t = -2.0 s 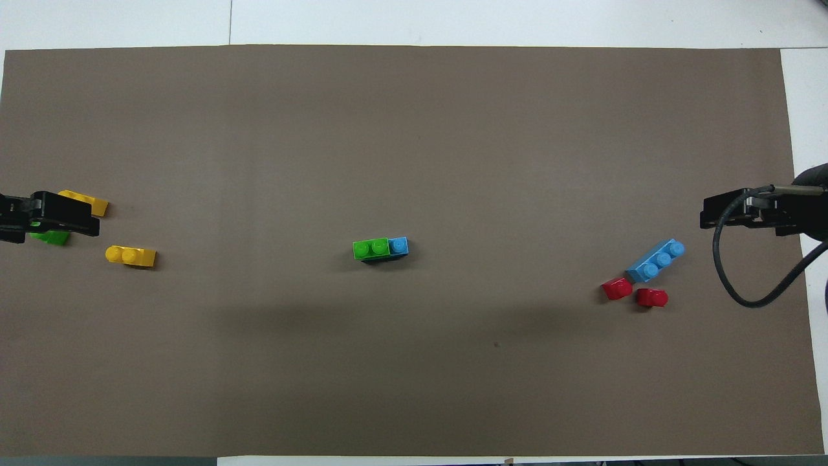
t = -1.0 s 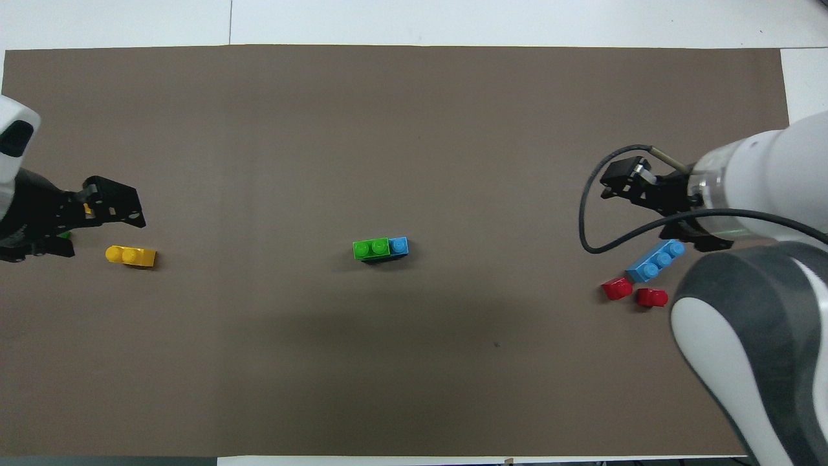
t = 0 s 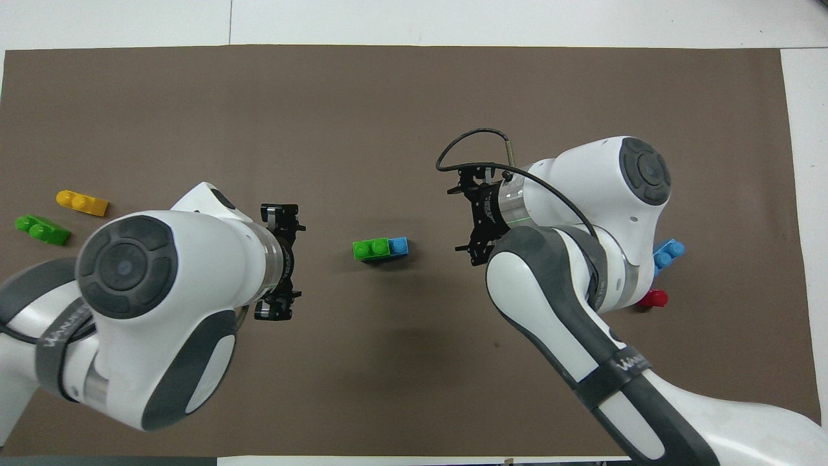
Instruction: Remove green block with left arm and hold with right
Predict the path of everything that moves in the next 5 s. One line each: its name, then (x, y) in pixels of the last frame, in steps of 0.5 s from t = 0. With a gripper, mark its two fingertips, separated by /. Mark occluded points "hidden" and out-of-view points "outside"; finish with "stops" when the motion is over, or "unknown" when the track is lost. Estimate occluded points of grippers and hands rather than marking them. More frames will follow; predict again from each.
green block: (371, 249) (371, 249) (371, 249) (371, 247) (371, 245) (371, 243) (373, 238) (367, 233) (325, 232) (222, 221) (158, 206)
long blue block: (386, 250) (386, 250) (386, 250) (385, 249) (384, 246) (384, 245) (386, 239) (383, 236) (402, 215) (563, 190) (622, 207)
robot's left gripper: (295, 228)/(291, 287) (330, 226)/(339, 278) (339, 216)/(352, 265) (350, 217)/(364, 263) (352, 215)/(366, 260) (356, 221)/(365, 253) (361, 229)/(365, 247) (354, 223)/(358, 241) (313, 222)/(316, 243) (215, 207)/(211, 227) (143, 192)/(135, 211)
robot's right gripper: (460, 245)/(452, 194) (424, 256)/(419, 208) (404, 264)/(399, 218) (396, 257)/(393, 229) (395, 251)/(393, 235) (395, 251)/(393, 234) (397, 245)/(396, 229) (394, 244)/(393, 228) (413, 221)/(411, 203) (576, 187)/(571, 169) (641, 216)/(636, 200)

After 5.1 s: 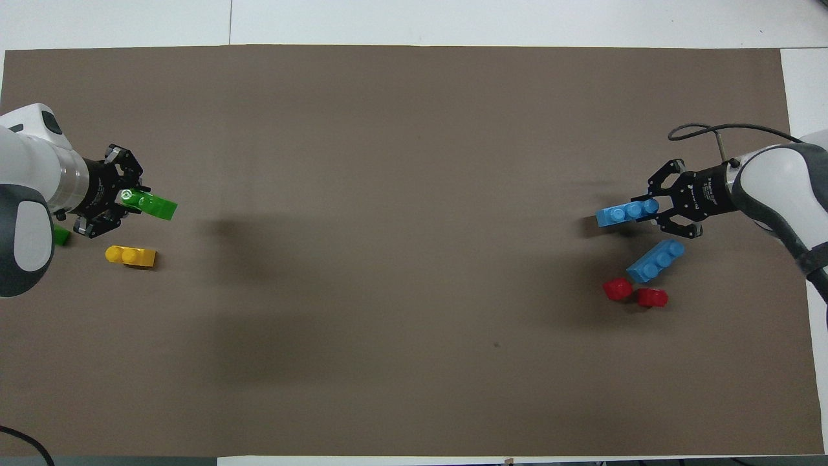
green block: (147, 203) (147, 184) (157, 175) stops
robot's left gripper: (140, 188)/(133, 206) (138, 166)/(130, 182) (152, 162)/(144, 177) (153, 147)/(131, 182) (142, 138)/(107, 172) (108, 142)/(53, 168) (74, 189)/(2, 196) (56, 222)/outside (66, 224)/outside stops
robot's right gripper: (638, 218)/(634, 201) (629, 223)/(625, 207) (635, 233)/(625, 195) (667, 222)/(642, 179) (745, 212)/(689, 184) (796, 199)/(725, 187) (780, 187)/(710, 178) (783, 192)/(714, 182) (798, 188)/(726, 180) (806, 188)/(734, 180) (807, 188)/(735, 180)

